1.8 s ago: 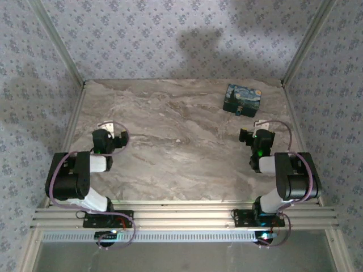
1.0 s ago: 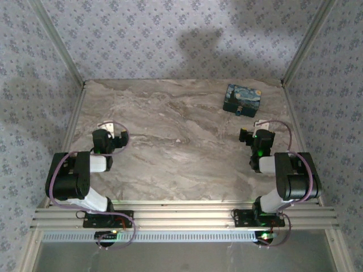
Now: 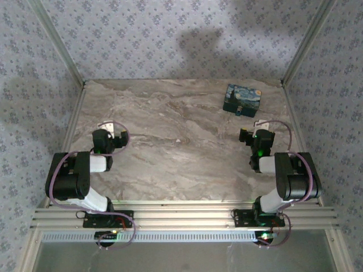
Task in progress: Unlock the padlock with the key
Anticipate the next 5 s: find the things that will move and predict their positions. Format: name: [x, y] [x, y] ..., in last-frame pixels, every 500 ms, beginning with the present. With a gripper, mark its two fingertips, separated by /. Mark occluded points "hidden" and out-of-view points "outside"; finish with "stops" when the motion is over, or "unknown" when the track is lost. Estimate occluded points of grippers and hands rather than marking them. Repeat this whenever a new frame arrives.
blue painted box: [242, 101] [242, 101] [242, 101] [242, 101] [217, 113] [189, 125] [179, 131] [181, 130] [197, 129] [199, 128] [200, 127]
small blue padlock: [238, 112] [238, 112] [238, 112] [238, 112] [217, 124] [196, 136] [189, 142] [189, 142] [193, 143] [195, 142] [197, 140]
robot's left gripper: [105, 133]/[123, 131] [105, 133]/[123, 131] [105, 119]/[123, 116] [135, 130]/[151, 127] [140, 138]/[154, 134] [132, 142]/[147, 137] [149, 147]/[155, 141] [165, 137]/[170, 132] [185, 122]/[190, 118] [197, 121]/[204, 117] [164, 112]/[176, 107]
robot's right gripper: [246, 129]/[266, 131] [246, 129]/[265, 131] [246, 103]/[267, 107] [230, 87]/[245, 90] [214, 97]/[225, 98] [171, 124]/[184, 122] [189, 97]/[202, 99] [184, 118]/[195, 120] [208, 128]/[218, 132] [219, 130]/[230, 136] [212, 120]/[224, 126]

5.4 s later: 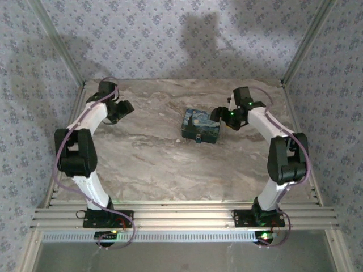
small silver key: [122, 117] [122, 117] [122, 117] [124, 120] [137, 129] [158, 133] [167, 130] [167, 131] [164, 130] [163, 128] [162, 127]
robot's left gripper: [121, 118]/[131, 111] [119, 117]/[127, 112] [116, 113]/[124, 109] [120, 116]/[121, 116] [132, 131]/[133, 131] [160, 131]/[160, 131] [164, 128]/[164, 128] [164, 130]/[164, 130] [162, 131]/[162, 131] [162, 131]/[162, 130] [161, 127]/[162, 127]
robot's right gripper: [212, 119]/[225, 125] [222, 124]/[237, 130] [221, 128]/[236, 134] [220, 129]/[235, 134] [221, 131]/[235, 137] [204, 129]/[216, 134] [179, 136]/[192, 127] [164, 136]/[173, 123] [157, 135]/[163, 126] [160, 134]/[161, 132] [161, 131]/[161, 130]

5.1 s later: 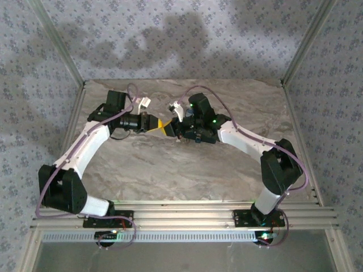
small silver key: [162, 126] [171, 125] [171, 115] [173, 114] [175, 115] [177, 115] [177, 114] [175, 116] [172, 123] [167, 133] [167, 142]
robot's left gripper: [161, 126]/[162, 125] [152, 124]/[159, 125] [165, 121]/[169, 121] [172, 115]/[173, 114] [174, 115]/[174, 115] [176, 118]/[177, 117] [177, 117]/[177, 116] [175, 117]/[175, 117] [169, 123]/[169, 123] [163, 135]/[163, 135] [163, 143]/[163, 143]
robot's right gripper: [161, 130]/[162, 129] [172, 124]/[172, 124] [173, 112]/[173, 112] [173, 113]/[173, 113] [176, 113]/[176, 113] [179, 111]/[179, 111] [176, 112]/[176, 112] [175, 112]/[176, 113] [185, 112]/[191, 114] [175, 127]/[181, 123] [167, 139]/[171, 135]

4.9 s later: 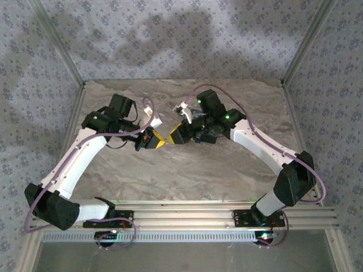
small silver key: [167, 142] [167, 142] [167, 143] [165, 142] [167, 136] [169, 127] [166, 122] [165, 121] [165, 119] [166, 117] [167, 125]
robot's left gripper: [163, 143]/[163, 143] [164, 143]/[164, 144] [164, 144]/[164, 144] [164, 144]/[164, 144] [158, 133]/[159, 135] [148, 123]/[155, 123] [159, 118]/[162, 115] [160, 118]/[163, 115] [165, 117]/[165, 117] [164, 114]/[165, 114] [166, 126]/[166, 126]
robot's right gripper: [168, 139]/[171, 135] [167, 143]/[170, 138] [167, 145]/[169, 139] [166, 147]/[166, 147] [166, 138]/[166, 138] [170, 127]/[170, 127] [167, 124]/[167, 124] [163, 124]/[163, 124] [162, 124]/[162, 124] [173, 130]/[177, 125] [170, 137]/[173, 130]

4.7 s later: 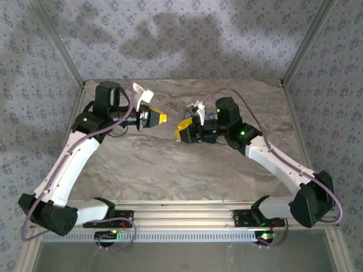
small silver key: [166, 120] [168, 130] [167, 131] [165, 130] [164, 129] [163, 126] [162, 124] [163, 124] [162, 125] [159, 125] [155, 125]
robot's left gripper: [165, 117]/[165, 117] [167, 127]/[167, 127] [166, 129]/[166, 129] [165, 129]/[165, 129] [164, 126]/[166, 128] [163, 123]/[165, 124] [162, 120]/[164, 121] [160, 121]/[162, 121] [160, 123]/[160, 123] [155, 122]/[155, 122] [153, 122]/[153, 122]
robot's right gripper: [175, 133]/[178, 127] [166, 137]/[169, 131] [165, 135]/[165, 133] [163, 135]/[163, 135] [161, 132]/[161, 132] [162, 131]/[162, 131] [161, 130]/[161, 130] [163, 128]/[163, 128] [162, 129]/[162, 129] [164, 137]/[169, 131] [167, 140]/[174, 131]

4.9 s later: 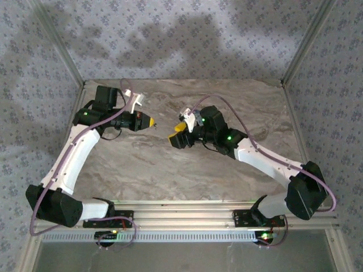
robot's left gripper: [153, 122]/[153, 122] [154, 124]/[154, 124] [154, 125]/[154, 125] [154, 125]/[154, 125] [143, 113]/[149, 115] [152, 117]/[154, 121] [158, 121]/[158, 126] [159, 123]/[159, 127] [160, 127]/[160, 127] [157, 125]/[157, 125] [155, 122]/[155, 122]
robot's right gripper: [168, 138]/[175, 130] [158, 139]/[165, 128] [153, 133]/[158, 123] [154, 125]/[154, 125] [163, 123]/[163, 123] [158, 128]/[158, 128] [156, 131]/[156, 131] [155, 133]/[155, 133] [155, 135]/[155, 135] [160, 131]/[164, 123] [166, 131]/[170, 124]

